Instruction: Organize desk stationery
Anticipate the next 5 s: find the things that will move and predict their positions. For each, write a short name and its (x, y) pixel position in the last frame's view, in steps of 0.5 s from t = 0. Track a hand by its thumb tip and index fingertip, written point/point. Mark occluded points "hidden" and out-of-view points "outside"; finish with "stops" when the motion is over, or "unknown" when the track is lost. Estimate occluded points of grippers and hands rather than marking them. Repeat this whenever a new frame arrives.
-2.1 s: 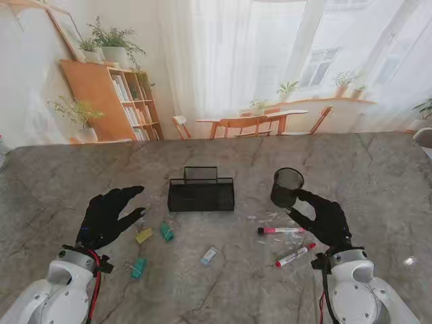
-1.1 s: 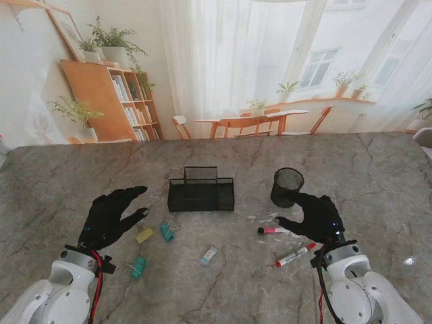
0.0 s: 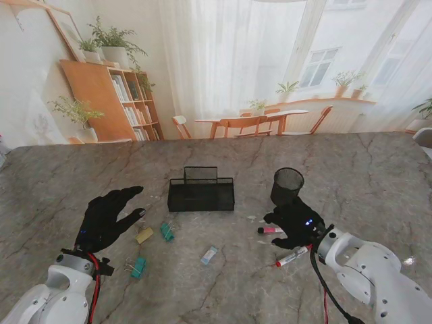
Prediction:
pink marker with black tip: (281, 230) (281, 230) (281, 230) (281, 230) (281, 235) (281, 237) (280, 226) (280, 200) (281, 175) (285, 147) (283, 151)
right robot hand: (273, 242)/(265, 219) (272, 238)/(265, 219) (272, 236)/(263, 218) (270, 235)/(262, 217) (268, 236)/(260, 223) (268, 237)/(260, 224) (268, 224)/(262, 212) (270, 193)/(269, 182) (274, 166)/(277, 154) (279, 140)/(286, 129) (278, 144)/(283, 133)

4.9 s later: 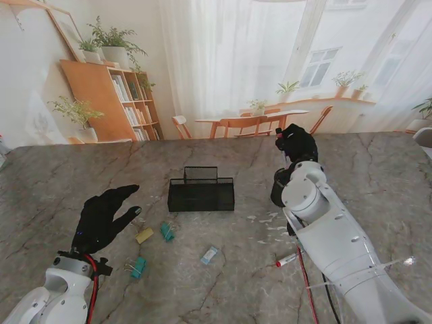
pink marker with black tip: (283, 150) (283, 157) (285, 164) (286, 167) (287, 171) (286, 184) stops
right robot hand: (277, 142)/(283, 132) (278, 149)/(283, 139) (279, 157)/(285, 147) (280, 160)/(283, 149) (280, 160)/(280, 147) (275, 156)/(280, 148) (273, 166)/(279, 147) (275, 212)/(271, 186) (287, 260)/(274, 231) (292, 275)/(276, 249) (290, 267)/(277, 246)

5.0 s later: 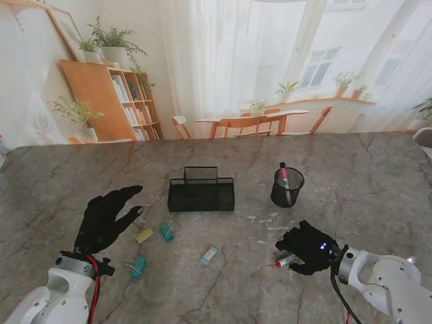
white marker with red cap: (296, 254) (296, 256) (297, 257) (297, 257) (295, 251) (292, 237) (287, 209) (286, 173) (294, 146) (292, 152) (289, 161)
right robot hand: (290, 267)/(277, 246) (288, 261)/(278, 248) (286, 261)/(278, 246) (285, 260)/(277, 245) (284, 254)/(275, 241) (281, 235)/(278, 222) (279, 202)/(283, 189) (280, 161)/(288, 150) (292, 138)/(300, 128) (289, 143)/(297, 135) (286, 153)/(294, 145)

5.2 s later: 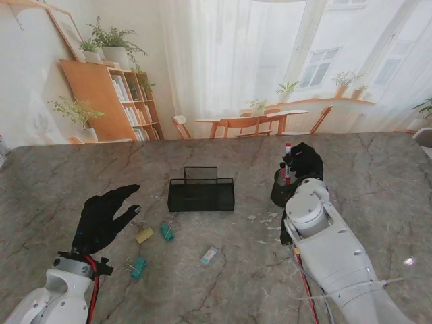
white marker with red cap: (288, 165) (288, 168) (285, 171) (286, 176) (287, 188) (287, 188) (287, 188) hidden hidden hidden hidden
left robot hand: (139, 207)/(138, 186) (138, 207)/(138, 186) (138, 207)/(138, 186) (137, 206)/(137, 185) (136, 205)/(137, 184) (137, 206)/(138, 185) (145, 211)/(146, 187) (168, 226)/(170, 200) (198, 253)/(202, 227) (212, 267)/(217, 239) (212, 268)/(222, 243)
right robot hand: (285, 158)/(292, 149) (284, 162)/(291, 153) (281, 165)/(286, 155) (282, 163)/(282, 148) (278, 159)/(278, 143) (268, 157)/(274, 128) (253, 177)/(254, 143) (239, 202)/(240, 176) (245, 204)/(247, 181) (246, 202)/(249, 180) (250, 198)/(253, 178)

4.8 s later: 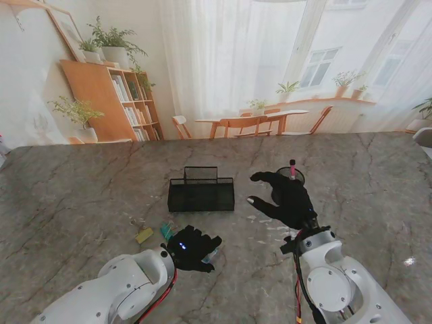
blue and white eraser: (209, 255) (209, 255) hidden (213, 254) (214, 254) (215, 254) (210, 255) (205, 251) (181, 220) (165, 192) (172, 182)
left robot hand: (213, 270)/(221, 240) (210, 265)/(225, 247) (208, 258)/(224, 248) (210, 257)/(225, 250) (212, 257)/(222, 257) (213, 257)/(222, 261) (209, 258)/(217, 263) (204, 254)/(212, 257) (180, 222)/(187, 224) (164, 195)/(175, 184) (171, 185)/(179, 182)
right robot hand: (248, 199)/(251, 178) (252, 196)/(255, 178) (255, 195)/(257, 177) (257, 194)/(260, 177) (258, 193)/(262, 177) (261, 192)/(265, 176) (261, 191)/(265, 176) stops

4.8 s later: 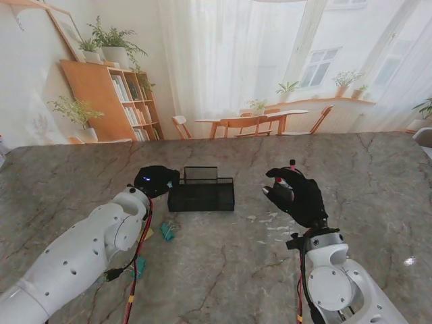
blue and white eraser: (169, 184) (176, 180) (179, 194) (179, 196) (178, 198) stops
left robot hand: (169, 187)/(177, 184) (174, 183)/(182, 179) (172, 187)/(184, 178) (172, 196)/(180, 178) (172, 206)/(177, 178) (169, 222)/(172, 187) (156, 260)/(164, 222) (138, 290)/(154, 251) (134, 295)/(153, 261) (136, 289)/(155, 265) (135, 284)/(154, 268)
right robot hand: (263, 190)/(267, 174) (265, 189)/(269, 174) (265, 188)/(269, 174) (264, 189)/(268, 175) (264, 189)/(268, 175) (263, 190)/(266, 176) (257, 193)/(259, 179) (251, 196)/(253, 182) stops

